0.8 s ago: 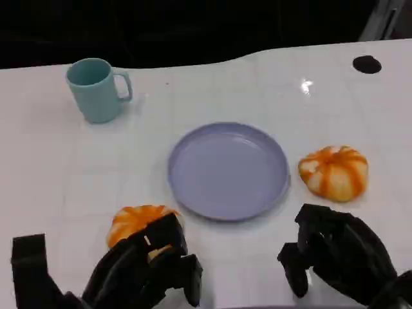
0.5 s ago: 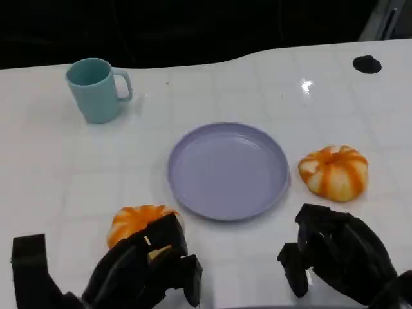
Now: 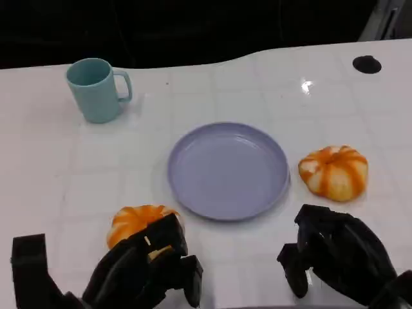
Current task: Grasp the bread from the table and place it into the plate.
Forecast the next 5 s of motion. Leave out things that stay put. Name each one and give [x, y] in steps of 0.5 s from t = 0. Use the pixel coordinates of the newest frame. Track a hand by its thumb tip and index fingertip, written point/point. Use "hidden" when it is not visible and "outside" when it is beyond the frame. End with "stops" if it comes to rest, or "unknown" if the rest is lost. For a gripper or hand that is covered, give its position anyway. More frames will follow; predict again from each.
orange striped bread: [145, 238] [145, 238] [145, 238] [145, 238] [145, 238] [145, 238] [145, 237] [144, 234] [143, 231] [141, 225] [136, 201]
left robot hand: [194, 306]/[184, 254] [193, 304]/[182, 252] [179, 295]/[181, 234] [165, 286]/[180, 216] [150, 278]/[177, 202] [139, 276]/[166, 199] [138, 274]/[164, 201] [140, 267]/[161, 205] [142, 261]/[158, 209] [143, 252]/[155, 208] [142, 231]/[147, 187]

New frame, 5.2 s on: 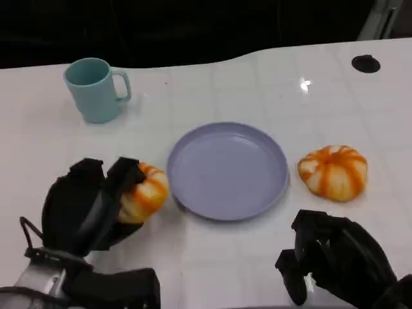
orange striped bread: [135, 192] [164, 170] [193, 148] [209, 153] [222, 166] [234, 188] stops
left robot hand: [142, 223]/[144, 178] [168, 202]/[173, 156] [194, 181]/[202, 133] [203, 181]/[220, 138] [206, 185]/[228, 135] [200, 182]/[223, 124] [202, 196]/[209, 169] [190, 243]/[186, 206] [190, 264]/[183, 221] [189, 286]/[181, 237] [189, 299]/[180, 246]

